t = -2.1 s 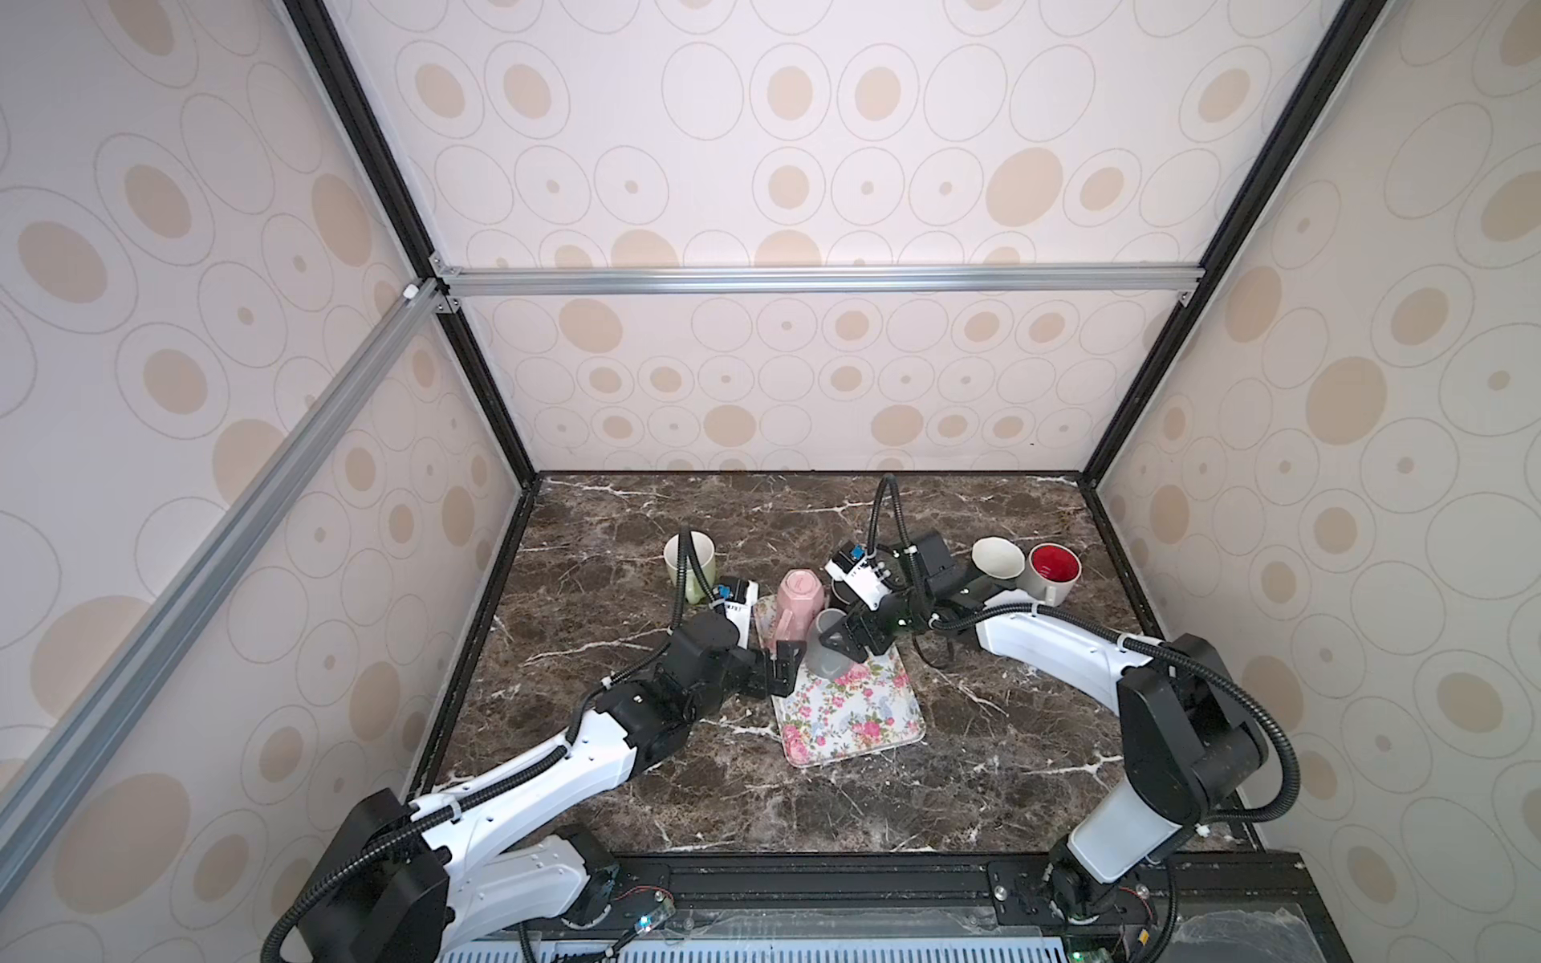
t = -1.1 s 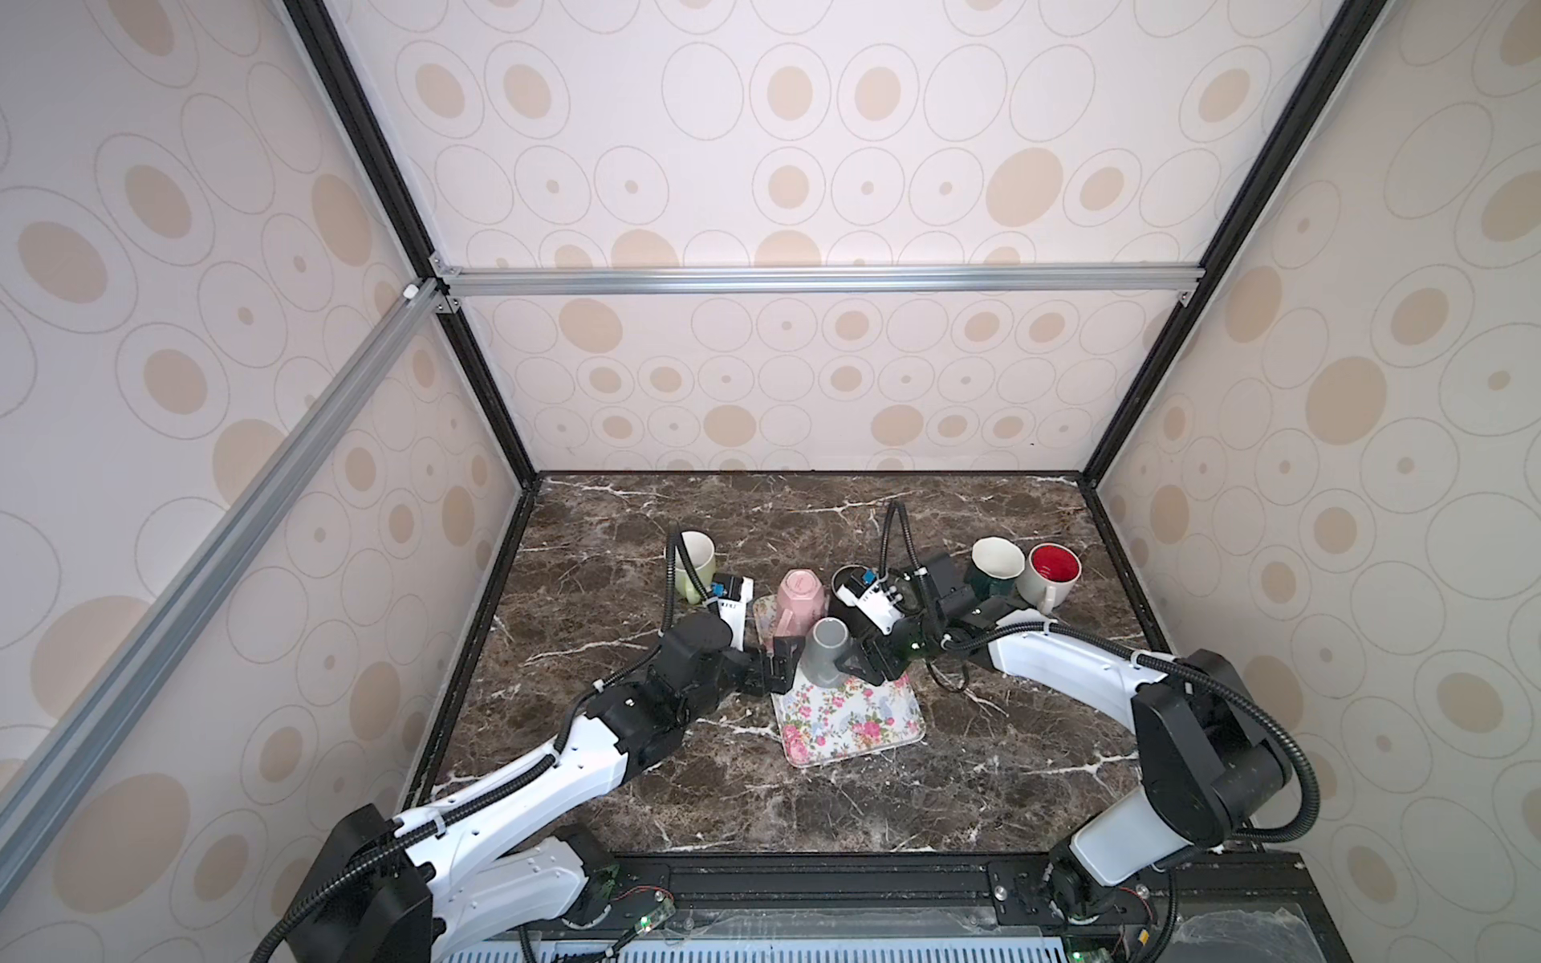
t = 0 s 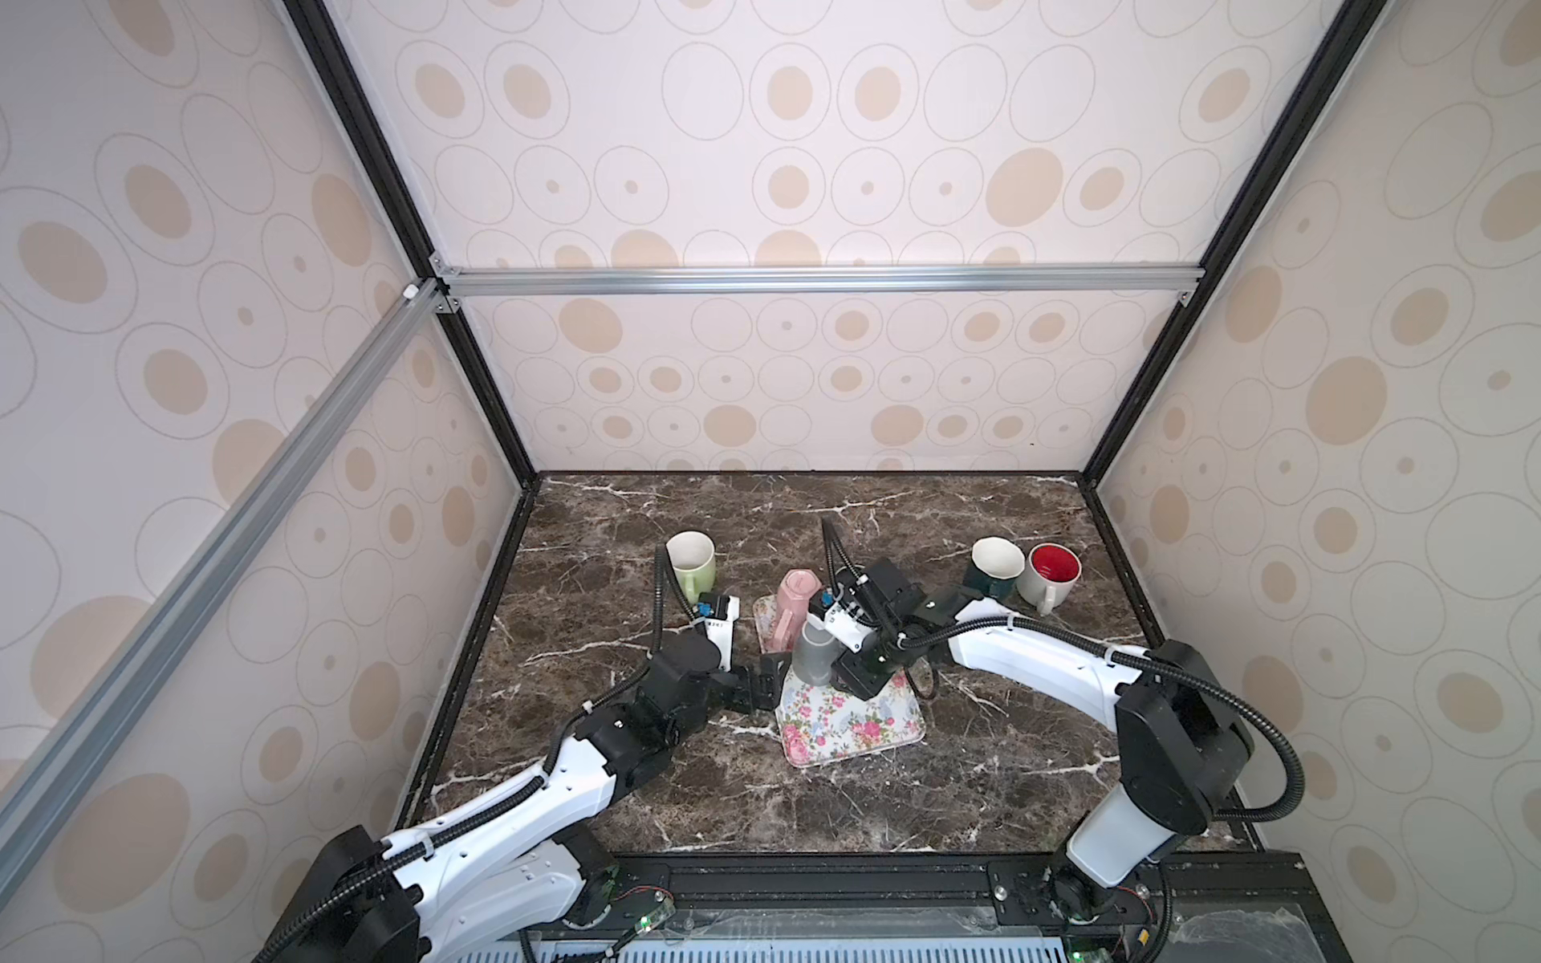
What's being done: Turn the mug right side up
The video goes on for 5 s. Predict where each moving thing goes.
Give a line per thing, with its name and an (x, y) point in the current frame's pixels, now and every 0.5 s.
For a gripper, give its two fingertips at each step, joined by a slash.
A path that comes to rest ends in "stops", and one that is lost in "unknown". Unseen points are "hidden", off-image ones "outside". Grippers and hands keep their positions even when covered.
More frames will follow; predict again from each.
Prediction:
gray mug: (816, 648) (814, 648) (814, 648) (814, 648) (814, 648) (814, 648) (814, 648) (819, 643) (832, 628) (850, 590) (862, 585)
robot's left gripper: (734, 650)/(788, 656) (726, 658)/(780, 663) (725, 656)/(778, 661) (722, 656)/(776, 661) (714, 651)/(769, 655) (714, 653)/(768, 656) (715, 655)/(769, 657) (718, 655)/(772, 658) (720, 657)/(773, 660) (746, 617)/(796, 625) (790, 610)/(831, 621)
robot's right gripper: (834, 686)/(850, 666) (840, 676)/(851, 664) (848, 672)/(860, 657) (836, 662)/(848, 644) (833, 667)/(842, 652) (839, 663)/(844, 655) (841, 660)/(844, 654) (848, 668)/(853, 663) (859, 649)/(865, 645) (873, 616)/(879, 613) (878, 615)/(884, 613)

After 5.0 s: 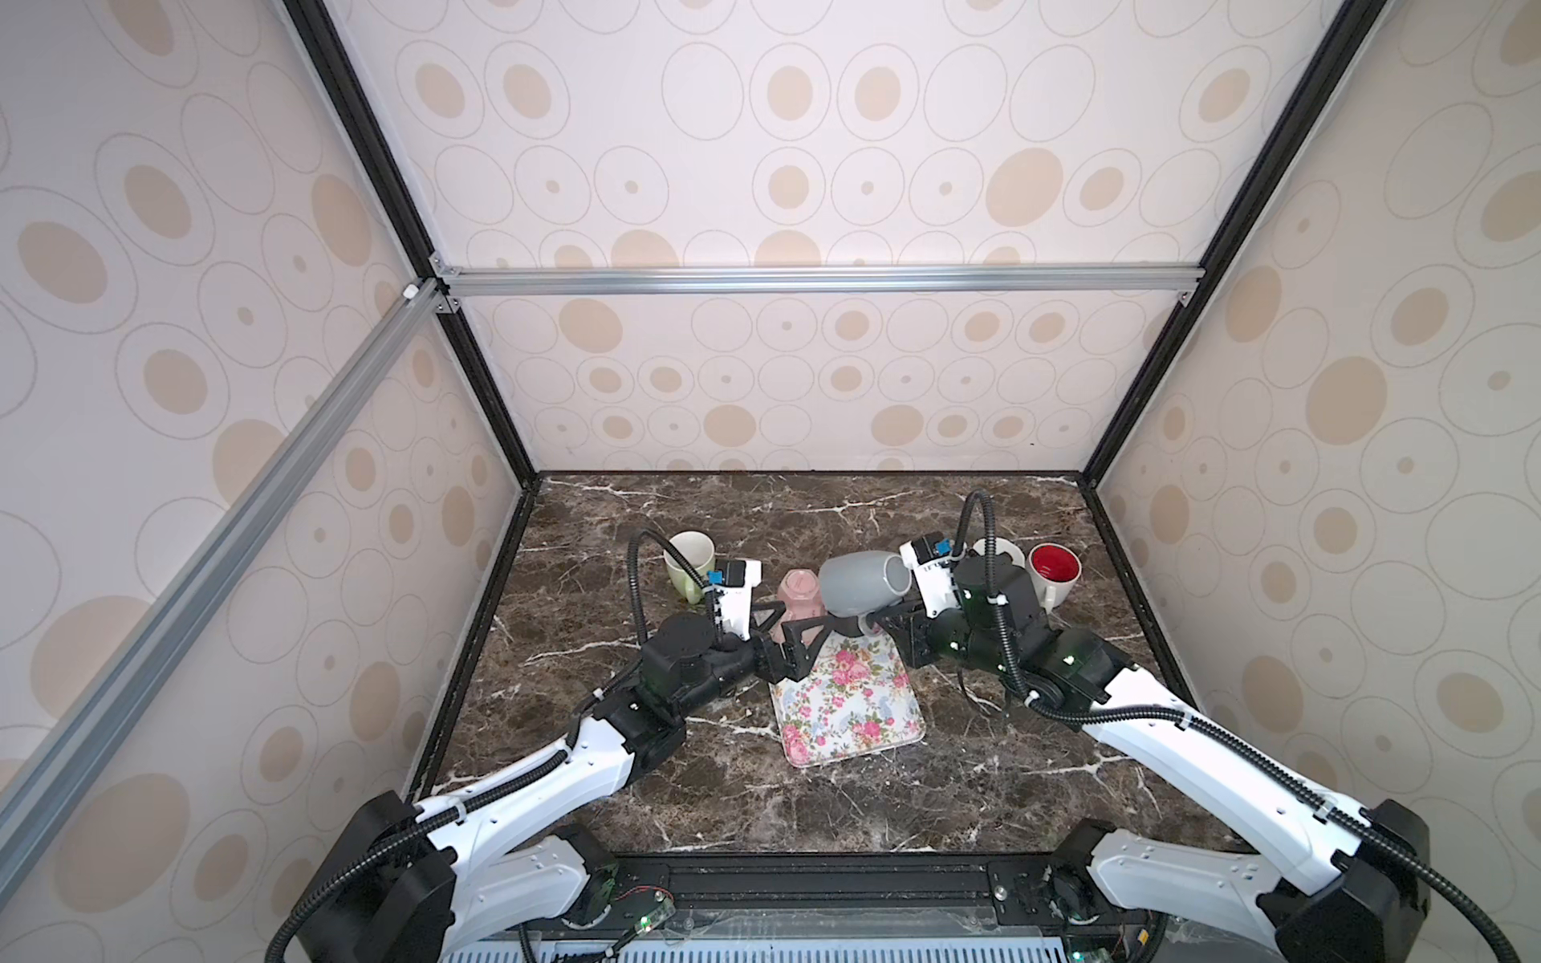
gray mug: (862, 585) (856, 573) (849, 570) (841, 567) (838, 564) (838, 560) (838, 558) (835, 564) (829, 574) (810, 563) (771, 537)
robot's left gripper: (790, 610)/(831, 621) (806, 609)/(841, 622) (821, 610)/(847, 622) (833, 611)/(849, 622) (839, 607)/(849, 615) (836, 600)/(844, 607) (837, 598)/(839, 601) (835, 607)/(838, 609) (817, 620)/(822, 621) (817, 609)/(822, 609) (774, 576)/(780, 576)
robot's right gripper: (878, 615)/(884, 613) (869, 606)/(874, 604) (858, 602)/(862, 600) (849, 601)/(853, 599) (847, 602)/(850, 600) (843, 596)/(846, 594) (844, 591)/(846, 589) (847, 610)/(861, 603) (859, 615)/(886, 605) (883, 623)/(922, 612) (905, 630)/(949, 621)

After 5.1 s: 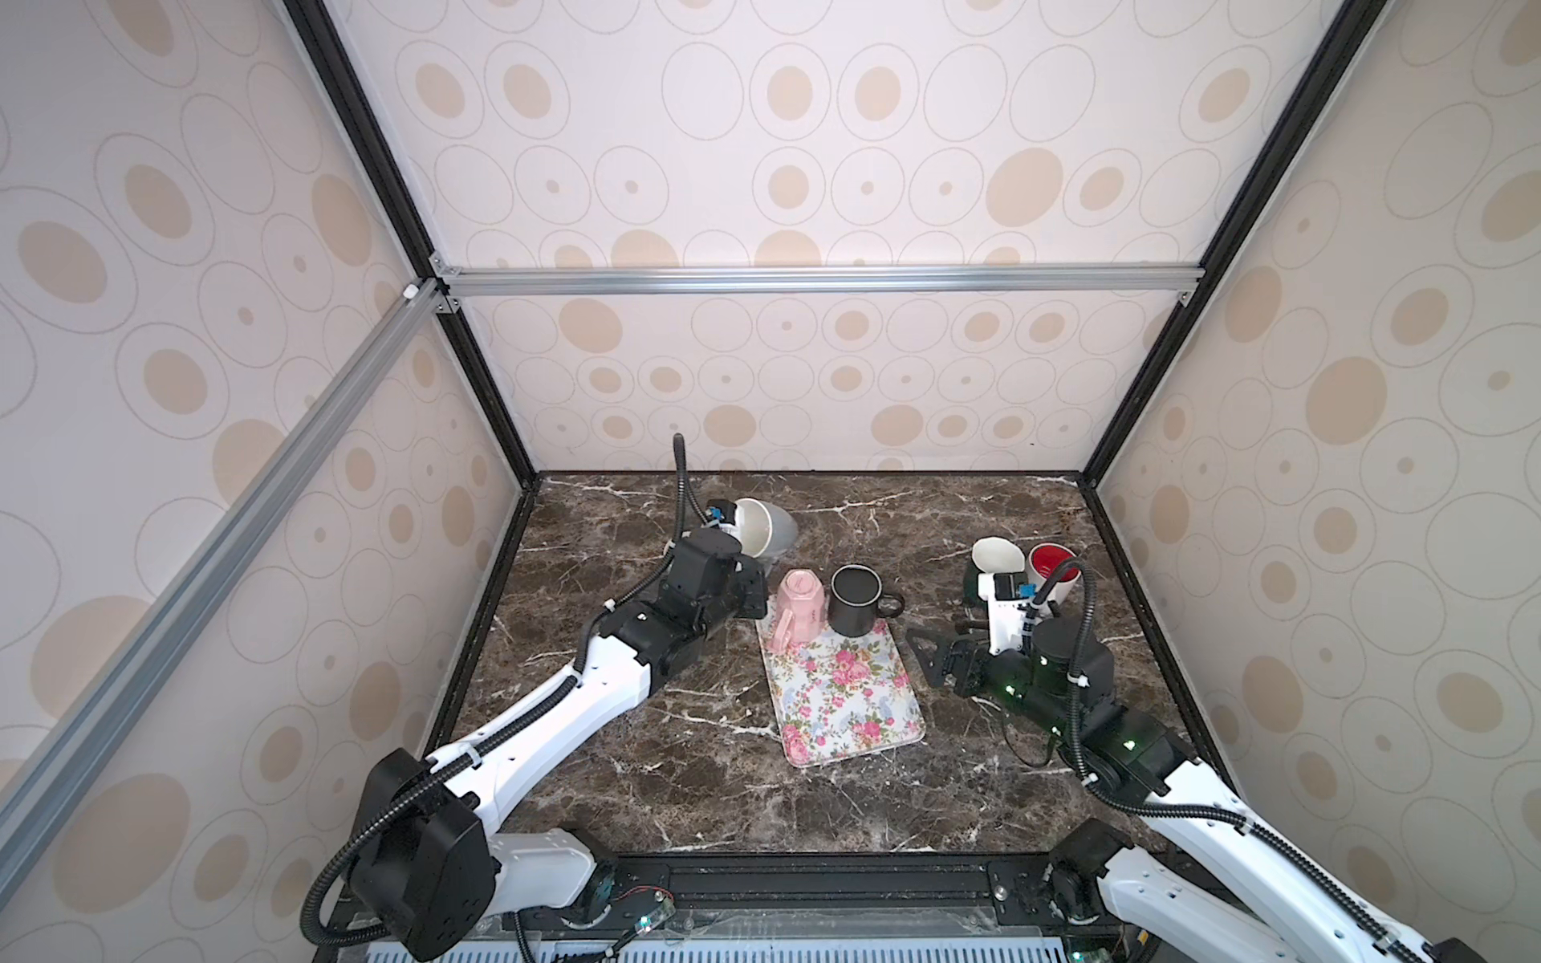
gray mug: (763, 532) (646, 520) (612, 532) (618, 547) (627, 559) stops
robot's left gripper: (752, 567)/(759, 567) (631, 556)/(638, 555) (613, 583)/(619, 581) (620, 575)/(626, 574) (622, 582)/(628, 581) (607, 581)/(639, 576) (589, 567)/(649, 560) (668, 574)/(731, 578) (722, 608)/(779, 624) (747, 621)/(800, 637) (769, 625)/(802, 635)
robot's right gripper: (910, 632)/(954, 625) (921, 646)/(968, 641) (931, 649)/(978, 645) (929, 653)/(978, 649) (928, 654)/(977, 651) (928, 656)/(978, 653) (933, 658)/(984, 656) (933, 681)/(984, 678) (931, 685)/(981, 686) (918, 669)/(966, 672) (915, 663)/(963, 667)

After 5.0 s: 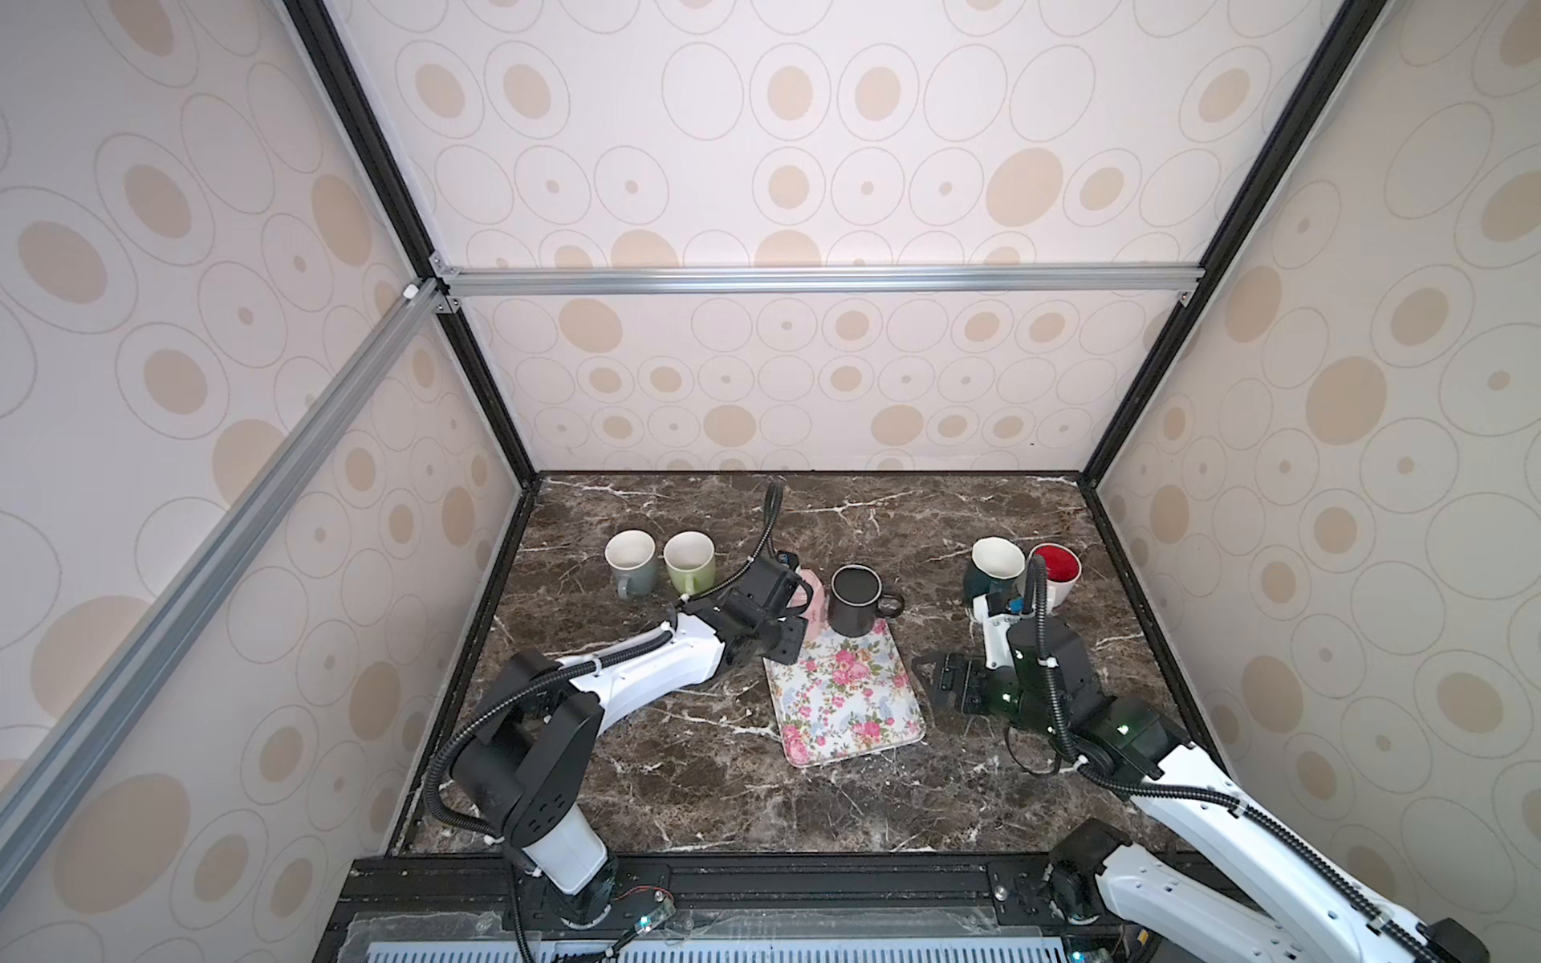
pink mug: (802, 604) (802, 604) (802, 604) (802, 604) (802, 604) (807, 604) (813, 604) (821, 598) (827, 589) (839, 574) (862, 554)
robot's left gripper: (769, 625)/(802, 635) (783, 618)/(802, 624) (786, 624)/(795, 627) (786, 622)/(793, 625) (786, 623)/(793, 625) (786, 633)/(793, 636) (792, 629)/(799, 631) (809, 619)/(816, 621) (810, 619)/(817, 621) (827, 603)/(833, 605) (848, 583)/(853, 585)
robot's right gripper: (915, 663)/(963, 667) (912, 665)/(959, 668) (910, 665)/(958, 668) (909, 667)/(957, 670) (906, 674)/(954, 678) (900, 678)/(948, 682) (897, 679)/(943, 685) (894, 677)/(940, 683) (896, 673)/(940, 683) (885, 660)/(921, 672) (888, 628)/(917, 634)

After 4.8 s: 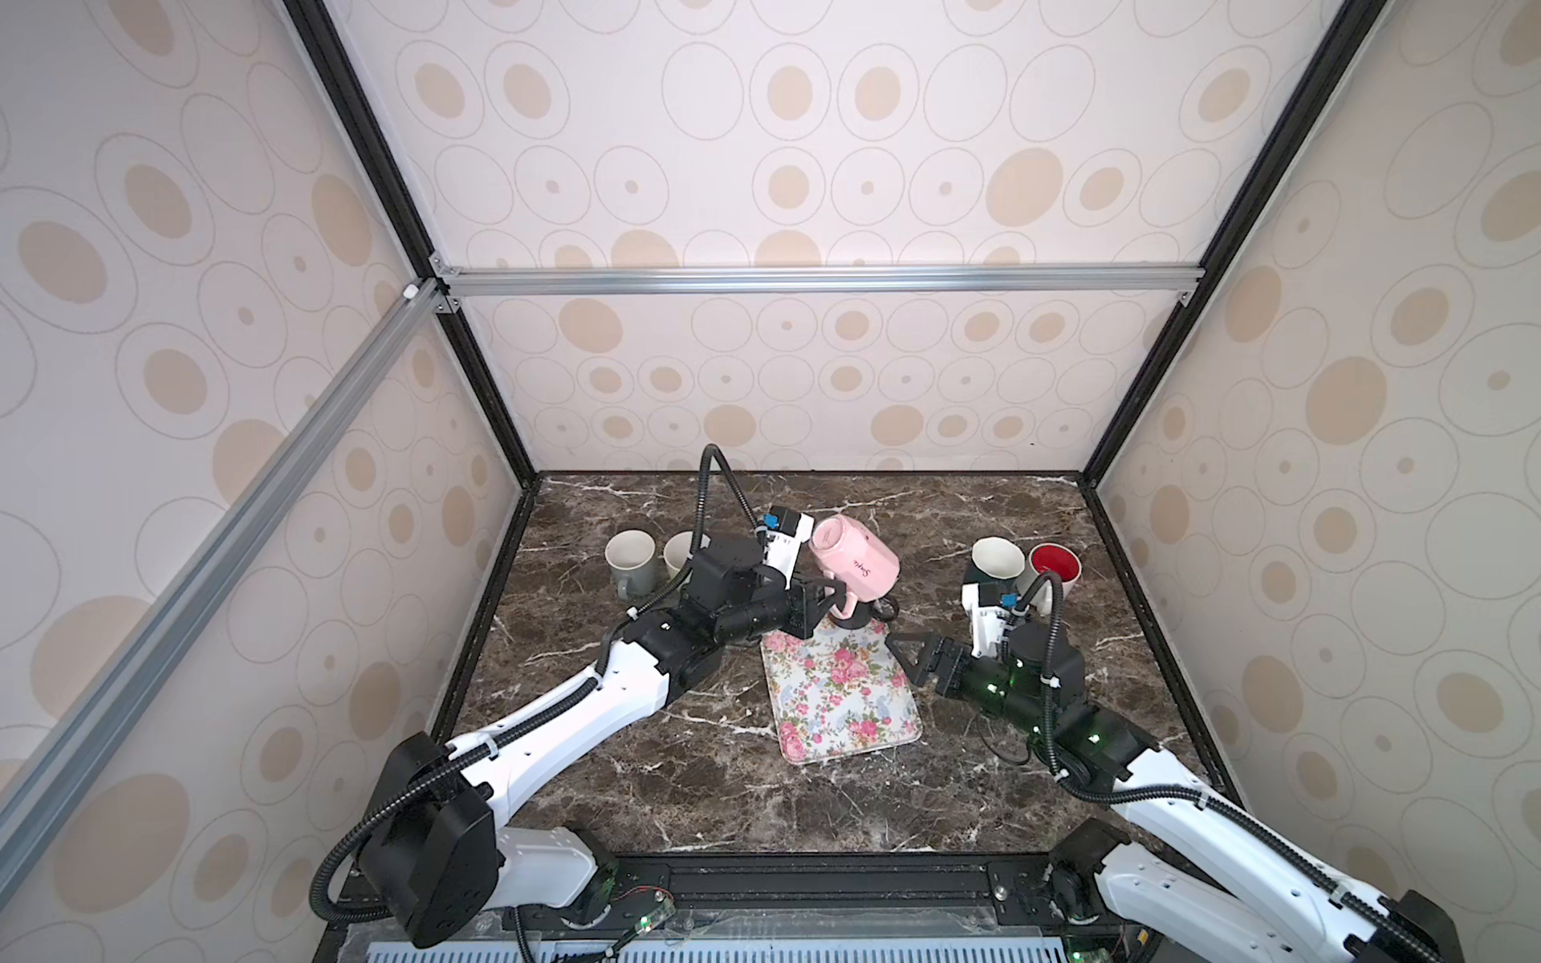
pink mug: (855, 559) (872, 547) (876, 545) (880, 544) (864, 547) (848, 551) (841, 553) (842, 552) (837, 529) (827, 516) (828, 517)
robot's left gripper: (840, 588)/(846, 590) (856, 578)/(861, 580) (865, 577)/(869, 578) (867, 585)/(871, 586) (871, 581)/(873, 583) (871, 583)/(872, 584) (868, 585)/(869, 586) (868, 583)/(869, 583) (861, 560)/(862, 561) (852, 546)/(852, 546) (853, 550)/(853, 550)
robot's right gripper: (889, 639)/(920, 647) (885, 618)/(911, 620) (885, 609)/(906, 604) (880, 593)/(893, 590) (871, 591)/(882, 590) (874, 589)/(885, 588) (878, 593)/(890, 591) (863, 594)/(877, 591) (861, 579)/(873, 575) (856, 562)/(864, 558) (852, 552)/(858, 550)

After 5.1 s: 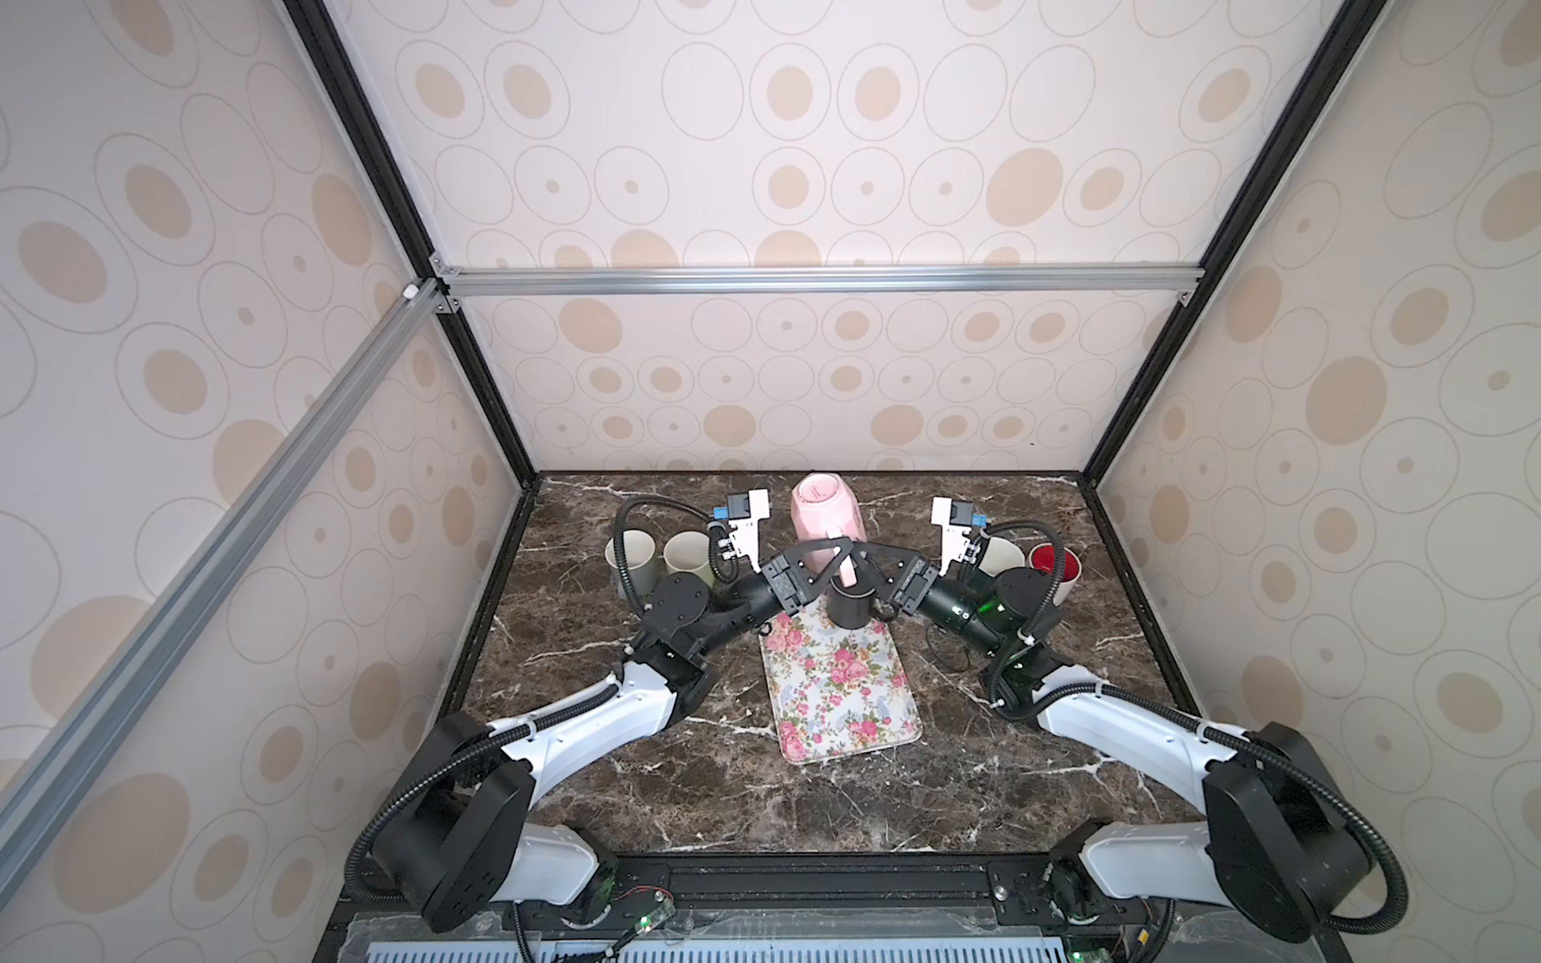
pink mug: (828, 518) (828, 512) (829, 506) (830, 500) (825, 495) (816, 490) (812, 482) (822, 478) (829, 480) (829, 498) (840, 506)
robot's left gripper: (852, 549)/(853, 549) (854, 540)/(854, 540) (844, 528)/(844, 527) (845, 525)/(845, 524) (839, 516)/(839, 516) (825, 513)/(824, 512) (822, 502)/(821, 501) (821, 499)/(820, 499) (836, 515)/(822, 498) (828, 555)/(815, 520) (825, 566)/(814, 532)
robot's right gripper: (851, 551)/(856, 549) (847, 546)/(850, 546) (848, 542)/(849, 543) (852, 542)/(854, 541) (844, 530)/(847, 526) (840, 525)/(843, 522) (831, 515)/(834, 511) (832, 501)/(832, 499) (833, 498)/(834, 498) (824, 514)/(825, 513) (845, 520)/(846, 519)

